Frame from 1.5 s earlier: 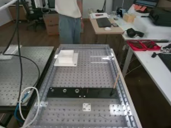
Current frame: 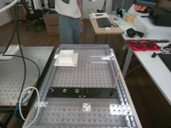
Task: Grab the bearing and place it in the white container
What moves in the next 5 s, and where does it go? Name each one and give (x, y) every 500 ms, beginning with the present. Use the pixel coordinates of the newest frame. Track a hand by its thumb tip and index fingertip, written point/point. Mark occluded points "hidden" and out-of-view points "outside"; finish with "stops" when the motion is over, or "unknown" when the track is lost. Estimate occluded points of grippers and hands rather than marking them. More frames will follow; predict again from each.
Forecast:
five-fingered robot hand: outside outside outside (72, 54)/(83, 48) (72, 68)/(82, 63) (72, 81)/(81, 77) (75, 85)/(83, 83) (76, 88)/(83, 86) (77, 89)/(84, 87) (77, 90)/(83, 88) (76, 91)/(83, 89)
human hand, in black glove on the left: outside outside outside outside outside (72, 14)/(76, 13) (73, 17)/(77, 16) (74, 19)/(77, 18) (74, 19)/(78, 19) (74, 20)/(78, 20) (74, 21)/(77, 22)
human hand, bare on the right: (82, 27)/(82, 30) (81, 26)/(82, 29) (81, 26)/(81, 29) (80, 26)/(81, 29) (79, 26)/(80, 29) (78, 26)/(79, 29) (77, 25)/(77, 28) stops

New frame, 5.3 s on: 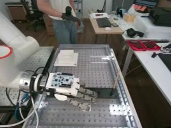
five-fingered robot hand: (76, 91)/(83, 90) (76, 91)/(82, 90) (76, 91)/(81, 91) (75, 91)/(80, 91) (75, 91)/(80, 91) (75, 92)/(79, 91) (75, 92)/(79, 91) (76, 90)/(80, 90) (78, 85)/(82, 84) (77, 70)/(82, 69) (73, 54)/(77, 53)
human hand, in black glove on the left: (74, 22)/(77, 22) (74, 22)/(77, 22) (74, 22)/(77, 23) (74, 22)/(77, 23) (74, 22)/(76, 23) (74, 23)/(76, 23) (74, 23)/(76, 23) (74, 21)/(77, 21) (74, 16)/(77, 16) (73, 8)/(76, 8) outside

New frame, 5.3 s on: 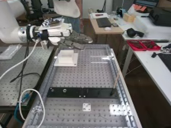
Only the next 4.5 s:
five-fingered robot hand: (70, 47)/(74, 46) (65, 43)/(69, 43) (63, 47)/(67, 46) (64, 51)/(69, 49) (64, 53)/(73, 48) (68, 42)/(80, 35) (84, 25)/(98, 18) (93, 27)/(110, 17) (96, 27)/(113, 18) (92, 28)/(110, 17)
human hand, bare on the right: (80, 26)/(81, 28) (81, 24)/(81, 27) (76, 23)/(77, 26) (76, 23)/(77, 25) (76, 23)/(77, 26) (97, 22)/(103, 20) outside outside outside outside

